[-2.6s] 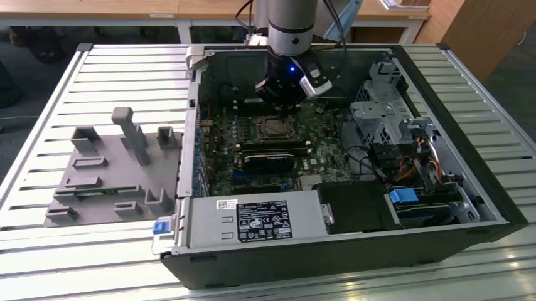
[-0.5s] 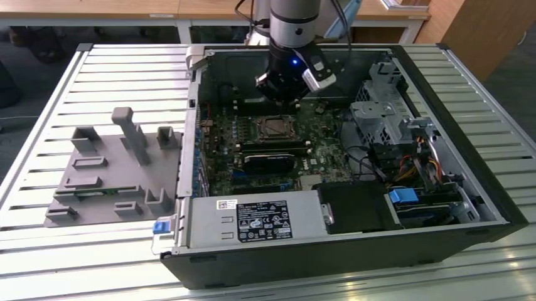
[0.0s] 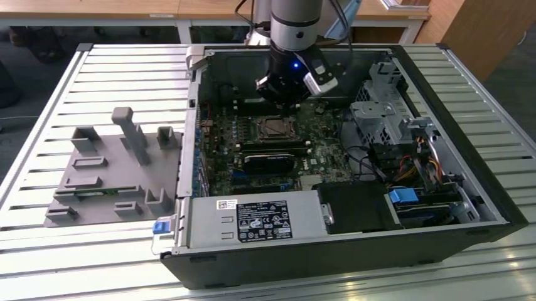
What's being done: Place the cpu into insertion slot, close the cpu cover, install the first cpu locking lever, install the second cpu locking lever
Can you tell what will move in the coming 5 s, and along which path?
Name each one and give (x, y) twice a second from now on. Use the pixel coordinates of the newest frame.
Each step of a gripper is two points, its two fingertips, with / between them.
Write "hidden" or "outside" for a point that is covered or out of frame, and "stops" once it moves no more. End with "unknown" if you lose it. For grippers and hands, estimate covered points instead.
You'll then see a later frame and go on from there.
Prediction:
gripper: (284, 120)/(283, 120) (284, 124)/(284, 124) (285, 126)/(284, 126) (285, 129)/(285, 129) (285, 132)/(285, 132) (286, 134)/(286, 134) (285, 136)/(284, 136) (281, 136)/(280, 136) (275, 136)/(275, 136) stops

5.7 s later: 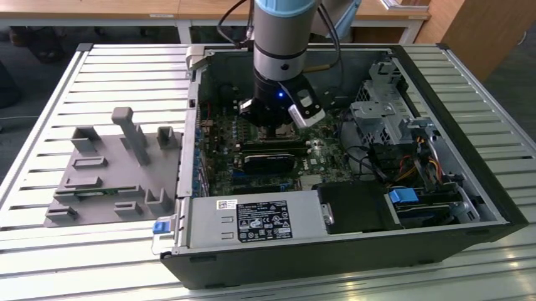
gripper: (271, 140)/(270, 140) (270, 142)/(269, 142) (269, 143)/(268, 143) (266, 144)/(266, 144) (263, 144)/(263, 144) (263, 145)/(263, 145) stops

